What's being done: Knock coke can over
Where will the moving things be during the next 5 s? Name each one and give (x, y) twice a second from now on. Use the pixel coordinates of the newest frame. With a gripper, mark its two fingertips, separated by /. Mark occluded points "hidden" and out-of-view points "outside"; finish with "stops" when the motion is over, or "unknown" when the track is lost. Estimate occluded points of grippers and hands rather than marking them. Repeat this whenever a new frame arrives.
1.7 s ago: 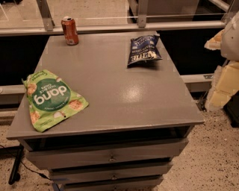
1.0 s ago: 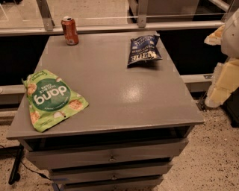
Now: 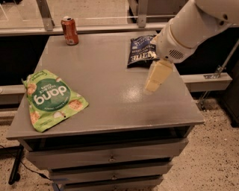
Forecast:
robot gripper: (148, 92)/(151, 42) (145, 90)/(151, 42) (130, 80)/(142, 38) (110, 66)/(129, 32) (91, 55)/(113, 29) (83, 50)/(105, 26) (77, 46)/(101, 24) (73, 43)/(97, 24) (67, 39)/(91, 23) (60, 36)/(84, 21) (59, 30)/(77, 19)

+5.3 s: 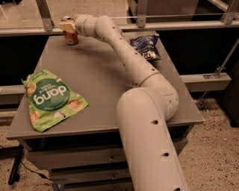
red coke can: (70, 31) (73, 30) (78, 28) (85, 25) (90, 20) (93, 20) (88, 31) (90, 46) (98, 53) (106, 59) (108, 57)
robot gripper: (60, 25)/(74, 17) (64, 26)/(74, 20) (70, 26)/(80, 18) (75, 22)/(86, 14) (81, 17)/(91, 9) (83, 18)/(92, 9) (78, 29)/(87, 19) (80, 46)/(87, 36) (88, 55)/(94, 44) (96, 64)/(100, 52) (97, 63)/(101, 51)

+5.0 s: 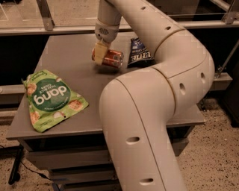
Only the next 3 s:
red coke can: (108, 57) (105, 61) (102, 66) (101, 69) (100, 70) (100, 68) (101, 66)
robot gripper: (97, 63)/(101, 51) (92, 66)/(99, 51) (87, 68)/(99, 40) (88, 70)/(101, 39) (92, 73)/(107, 42) (92, 82)/(112, 53) (102, 75)/(127, 49)

